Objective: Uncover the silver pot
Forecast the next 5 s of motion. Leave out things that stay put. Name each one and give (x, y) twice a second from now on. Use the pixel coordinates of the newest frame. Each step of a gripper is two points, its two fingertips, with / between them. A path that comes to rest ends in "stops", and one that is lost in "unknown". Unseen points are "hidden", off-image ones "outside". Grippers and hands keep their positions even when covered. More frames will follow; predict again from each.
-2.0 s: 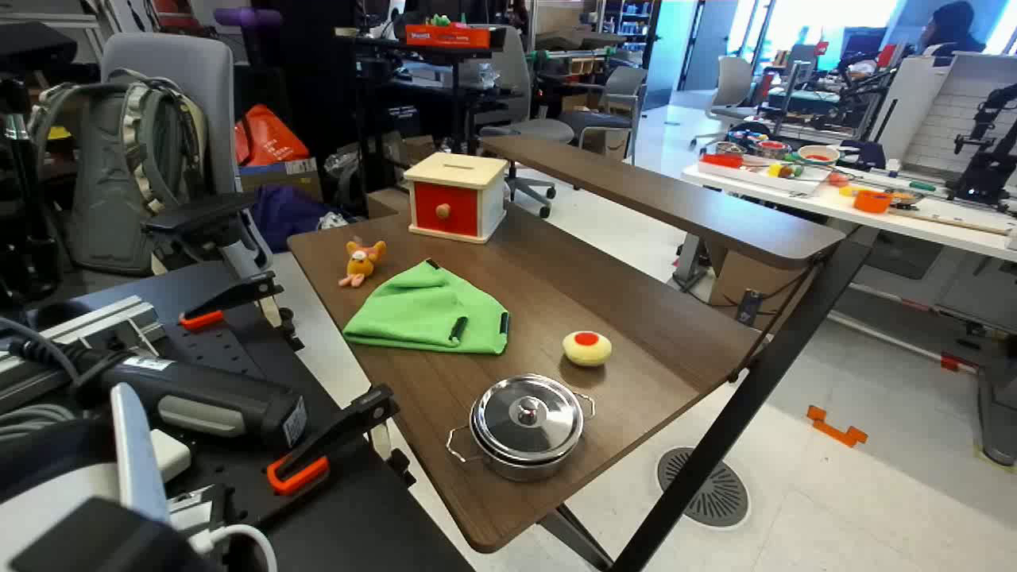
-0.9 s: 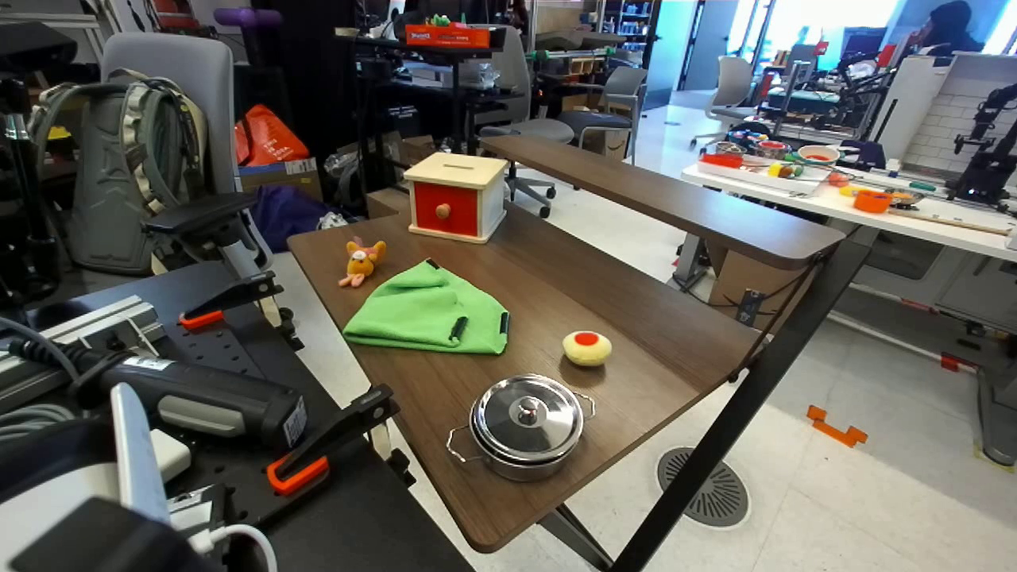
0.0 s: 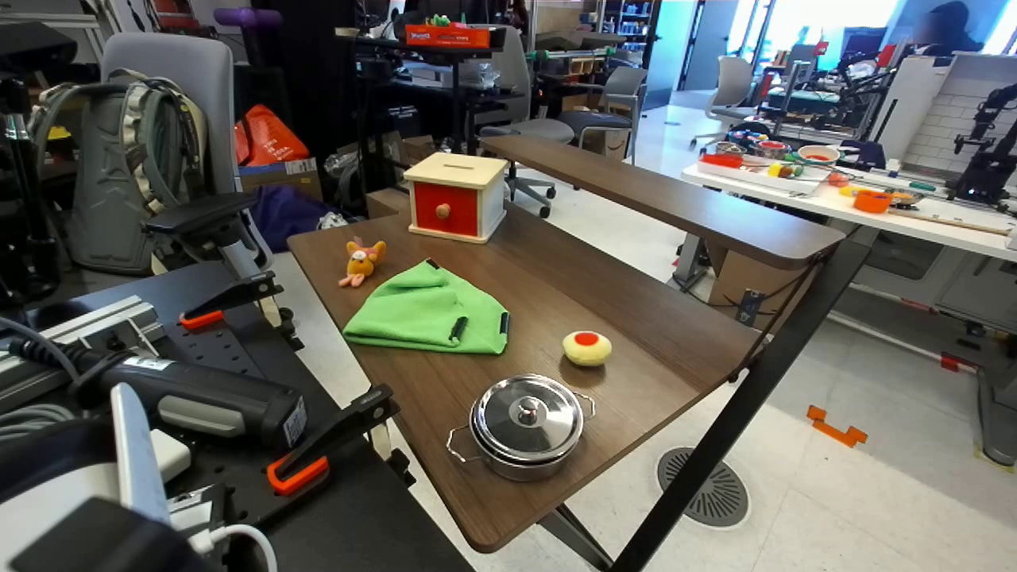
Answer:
gripper: outside outside outside outside outside (366, 124)/(368, 84) (446, 232)/(441, 182) (488, 296)/(482, 240) (495, 354)/(493, 289) (504, 403)/(506, 330) (514, 430)/(518, 355)

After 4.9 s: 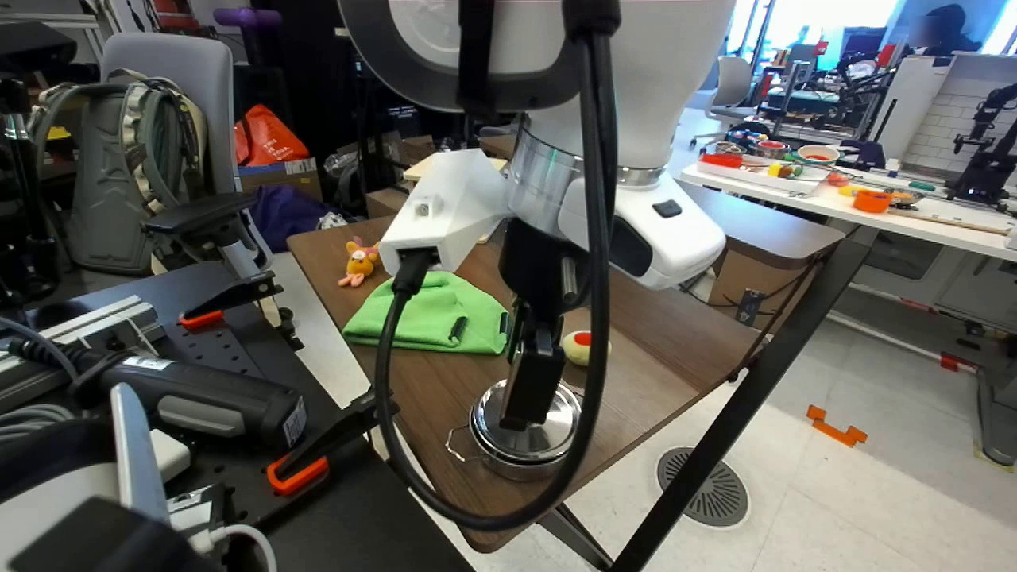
silver pot lid: (528, 418) (528, 418) (528, 416) (532, 415) (528, 381) (531, 270) (528, 197) (538, 212) (542, 262) (549, 283) (555, 292)
gripper: (510, 425)/(515, 350) (520, 436)/(524, 365) (523, 423)/(525, 394) (527, 417)/(528, 400) (523, 383)/(524, 368) (526, 274)/(526, 260) (525, 200)/(524, 190) (538, 210)/(536, 201) (537, 270)/(536, 261) (551, 286)/(550, 278) (552, 295)/(552, 287)

